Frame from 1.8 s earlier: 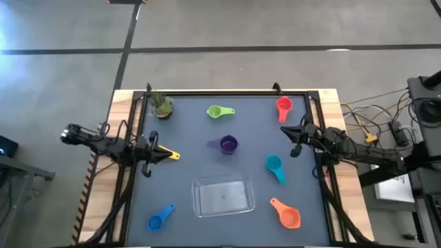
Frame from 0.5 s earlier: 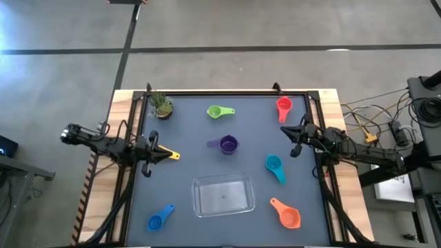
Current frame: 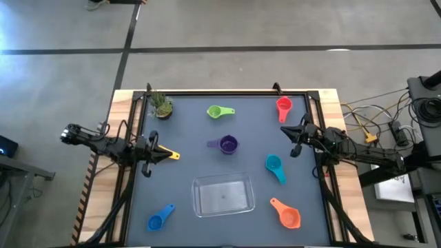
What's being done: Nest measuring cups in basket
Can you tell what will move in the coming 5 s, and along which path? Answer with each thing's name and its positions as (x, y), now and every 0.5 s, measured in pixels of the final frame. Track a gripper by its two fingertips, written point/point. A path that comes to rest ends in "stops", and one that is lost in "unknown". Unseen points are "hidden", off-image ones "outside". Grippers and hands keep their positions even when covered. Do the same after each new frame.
robot's right gripper: (278, 131)/(278, 131) (278, 131)/(278, 131) (278, 131)/(278, 131) (278, 131)/(278, 131) (278, 131)/(278, 131) (278, 131)/(278, 131) (278, 130)/(278, 130) (282, 125)/(282, 125) (273, 134)/(273, 134) (271, 159)/(271, 159) (267, 180)/(267, 180)

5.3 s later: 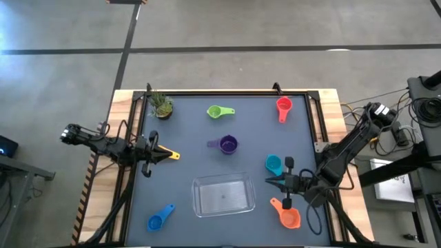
orange measuring cup: (287, 214) (287, 214) (287, 214) (286, 216) (285, 218) (285, 219) (282, 215) (279, 209) (256, 171) (237, 142) (230, 133)
robot's right gripper: (265, 181)/(265, 181) (269, 187)/(269, 179) (284, 195)/(284, 188) (286, 201)/(287, 195) (288, 212)/(288, 206) (289, 215)/(290, 209) (289, 213)/(289, 209) (283, 201)/(283, 201) (257, 159)/(257, 159) (238, 134)/(238, 134) (231, 127)/(231, 127)

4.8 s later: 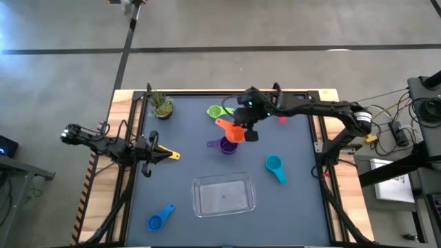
orange measuring cup: (232, 132) (228, 136) (226, 141) stops
robot's right gripper: (233, 125)/(233, 125) (228, 130)/(228, 130) (228, 133)/(227, 130) (239, 114)/(240, 108) (268, 99)/(272, 96) (278, 103)/(281, 100) (279, 104)/(282, 102) (281, 112)/(283, 108) (291, 112)/(292, 107) (291, 113)/(291, 108) (286, 113)/(286, 108)

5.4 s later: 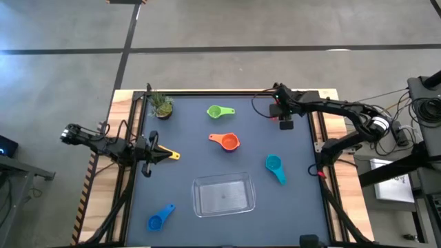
red measuring cup: (281, 109) (282, 109) (281, 108) (281, 108) (281, 107) (281, 106) (275, 105) (256, 109) (233, 130) (228, 138) (226, 141)
robot's right gripper: (279, 113)/(279, 108) (283, 113)/(283, 108) (282, 111)/(282, 106) (282, 110)/(282, 107) (285, 111)/(284, 105) (285, 110)/(285, 104) (281, 111)/(281, 111) (256, 109)/(256, 109) (237, 133)/(237, 133) (228, 141)/(228, 140) (222, 147)/(225, 141)

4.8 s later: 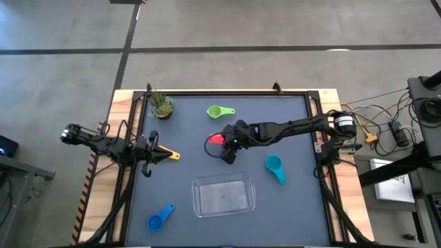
robot's left gripper: (173, 154)/(173, 154) (173, 154)/(173, 154) (172, 153)/(172, 154) (167, 146)/(167, 146) (181, 146)/(181, 146) (213, 161)/(213, 161) (213, 155)/(213, 155) (218, 150)/(218, 150) (229, 147)/(229, 147) (228, 142)/(229, 146) (227, 141)/(229, 149)
robot's right gripper: (223, 144)/(225, 141) (231, 155)/(232, 147) (252, 171)/(254, 164) (258, 180)/(260, 174) (262, 171)/(264, 166) (273, 175)/(275, 171) (288, 161)/(291, 159) (283, 167)/(285, 164) (284, 166)/(287, 164) (284, 166)/(286, 163) (277, 178)/(280, 174)

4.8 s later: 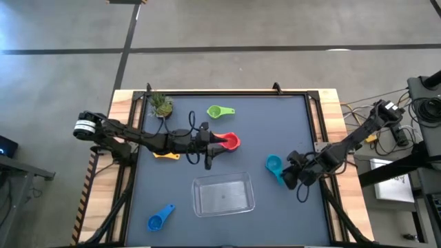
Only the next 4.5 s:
teal measuring cup: (275, 168) (272, 165) (258, 149) (248, 138) (232, 134) (226, 132) (244, 143) (262, 156) stops
robot's left gripper: (227, 142)/(229, 149) (227, 141)/(229, 149) (227, 141)/(229, 148) (233, 143)/(233, 150) (236, 139)/(235, 146) (237, 142)/(236, 144) (237, 144)/(237, 144) (238, 151)/(238, 151) (240, 154)/(240, 155) (227, 143)/(227, 147)
robot's right gripper: (280, 176)/(283, 172) (274, 172)/(275, 170) (268, 156)/(268, 156) (258, 149)/(258, 149) (239, 141)/(239, 141) (235, 140)/(235, 140) (244, 140)/(244, 138) (248, 149)/(249, 147) (269, 158)/(270, 155) (271, 173)/(271, 171)

